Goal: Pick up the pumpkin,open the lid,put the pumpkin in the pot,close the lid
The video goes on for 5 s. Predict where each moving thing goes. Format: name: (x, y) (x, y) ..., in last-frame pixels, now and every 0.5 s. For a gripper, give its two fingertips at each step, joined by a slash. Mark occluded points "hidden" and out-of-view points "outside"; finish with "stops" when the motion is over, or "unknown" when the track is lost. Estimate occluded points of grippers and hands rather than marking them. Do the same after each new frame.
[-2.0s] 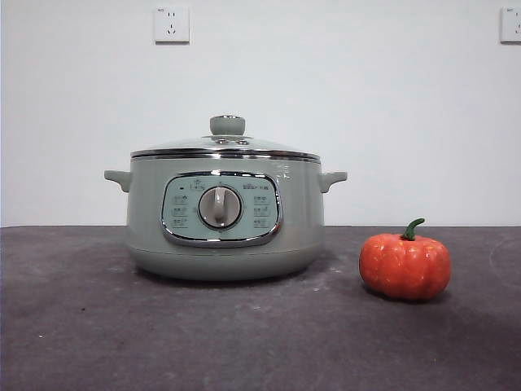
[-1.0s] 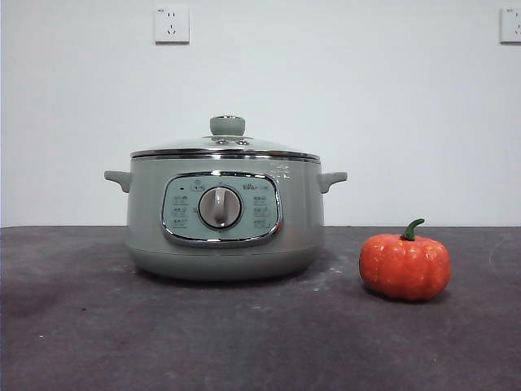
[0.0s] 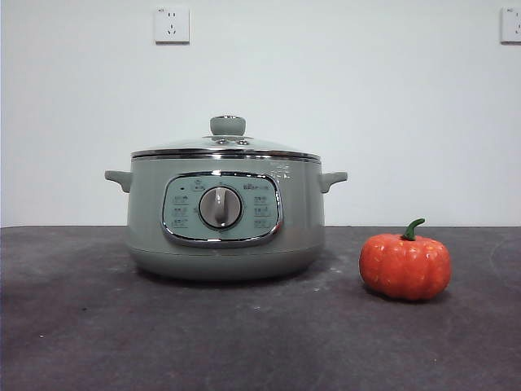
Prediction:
orange pumpkin: (405, 264) (405, 264) (405, 264) (406, 264) (415, 215) (426, 89) (427, 35) (428, 35) (428, 35) (425, 32) (385, 31)
glass pot lid with green knob: (225, 143) (225, 143) (225, 143) (225, 143) (225, 143) (225, 143) (225, 143) (225, 143) (225, 143) (218, 122) (198, 64)
left gripper: outside outside outside outside outside outside (174, 82)/(221, 62) (206, 134)/(251, 125) (214, 135)/(252, 131) (208, 110)/(239, 107) (186, 45)/(220, 41)
right gripper: outside outside (381, 201)/(453, 212) (371, 263)/(442, 259) (380, 209)/(447, 208) (391, 73)/(464, 87) (393, 10)/(469, 42) (393, 10)/(470, 42) (393, 10)/(470, 42) (390, 7)/(466, 39) (352, 7)/(421, 37)

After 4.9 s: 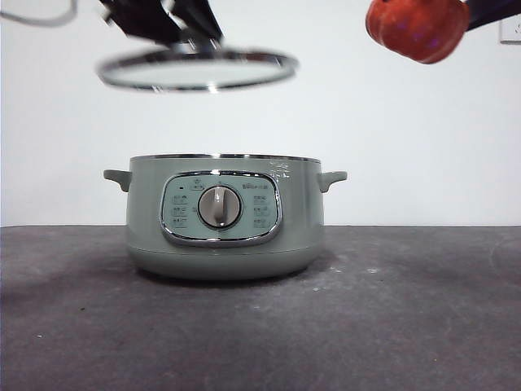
orange pumpkin: (418, 25) (304, 47) (233, 166) hidden hidden hidden hidden hidden hidden hidden hidden
glass pot lid with green knob: (198, 64) hidden hidden hidden hidden (191, 82) (224, 132) (226, 139) (227, 143) stops
left gripper: (186, 45)/(220, 41) outside outside outside outside (180, 60)/(215, 58) (214, 118)/(245, 114) (216, 128)/(247, 124) (217, 134)/(248, 131) (203, 110)/(242, 98) outside
right gripper: (383, 0)/(456, 31) (278, 26)/(335, 55) (208, 165)/(256, 163) (204, 191)/(260, 189) (283, 35)/(348, 42) outside outside outside outside outside outside

